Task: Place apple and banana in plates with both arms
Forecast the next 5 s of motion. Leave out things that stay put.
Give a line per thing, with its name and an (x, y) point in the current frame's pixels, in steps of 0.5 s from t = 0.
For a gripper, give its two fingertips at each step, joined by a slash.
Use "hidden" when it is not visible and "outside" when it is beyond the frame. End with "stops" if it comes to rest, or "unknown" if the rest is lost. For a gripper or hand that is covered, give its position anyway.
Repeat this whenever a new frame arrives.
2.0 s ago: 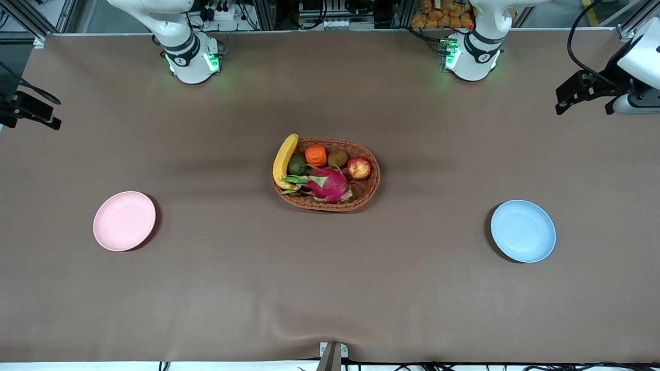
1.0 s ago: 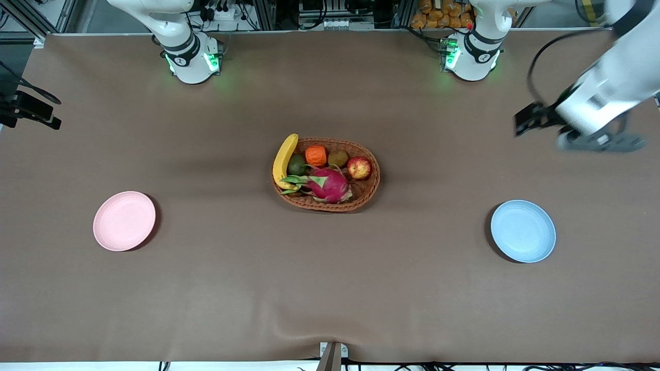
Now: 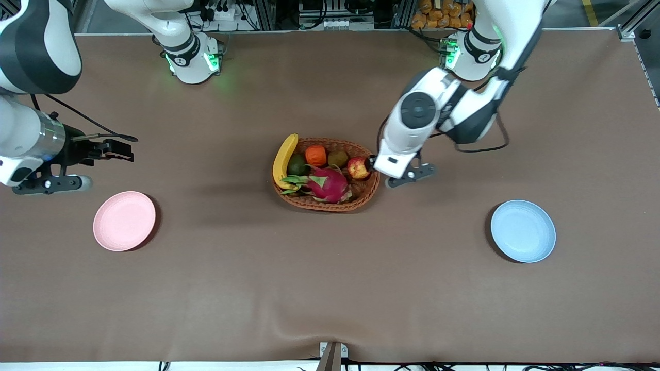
red apple: (359, 168) (359, 168) hidden hidden hidden hidden (521, 223) (518, 227) (513, 234) stops
robot's left gripper: (375, 168)/(403, 159) (355, 171)/(380, 159) (348, 175)/(371, 162) (348, 172)/(367, 161) (353, 171)/(368, 162) (398, 180)/(416, 171) (498, 212)/(519, 206) (519, 230)/(537, 226) (511, 235)/(534, 230) (530, 226)/(563, 221) (557, 204)/(599, 200)
robot's right gripper: (94, 162)/(131, 158) (97, 156)/(133, 152) (100, 155)/(136, 151) (115, 153)/(148, 146) (129, 152)/(160, 140) (159, 145)/(188, 127) (171, 138)/(198, 120) (207, 149)/(234, 133) (224, 155)/(254, 149) (261, 155)/(289, 157) (270, 160)/(297, 163)

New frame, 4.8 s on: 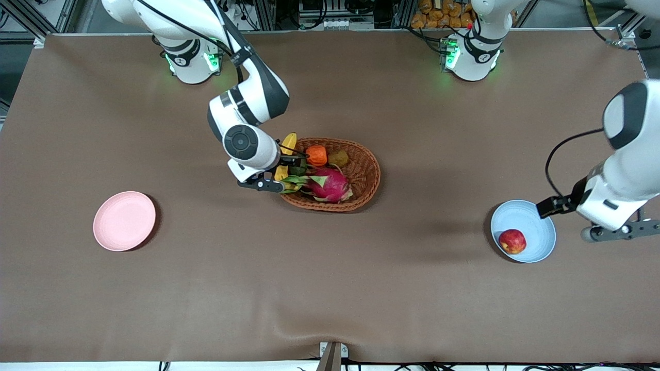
yellow banana: (284, 162) (284, 162) (284, 161) (283, 160) (270, 159) (232, 163) (169, 183) (127, 214) (116, 211) (121, 204) (128, 206)
robot's left gripper: (542, 216)/(580, 211) (568, 191)/(612, 187) (572, 184)/(617, 180) (567, 180)/(614, 177) (576, 157)/(623, 153) (581, 132)/(626, 127) (575, 126)/(620, 122) (567, 122)/(612, 119) (558, 117)/(603, 115) (551, 117)/(597, 116) (549, 118)/(595, 117)
robot's right gripper: (265, 158)/(292, 162) (272, 160)/(298, 163) (277, 162)/(290, 165) (276, 160)/(289, 163) (263, 158)/(277, 161) (225, 160)/(239, 164) (157, 179)/(173, 184) (112, 222)/(127, 224) (103, 212)/(118, 215) (115, 201)/(128, 204) (104, 211)/(126, 216)

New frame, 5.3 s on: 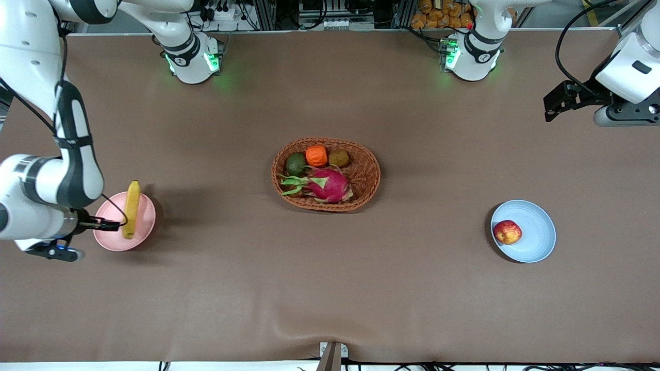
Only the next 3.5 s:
robot's left gripper: (548, 118)/(594, 117) (553, 119)/(600, 118) (566, 118)/(612, 115) stops
robot's right gripper: (86, 219)/(116, 225) (29, 202)/(66, 207) (19, 147)/(59, 150) (51, 139)/(88, 145) (42, 138)/(80, 143) (36, 135)/(75, 139) stops

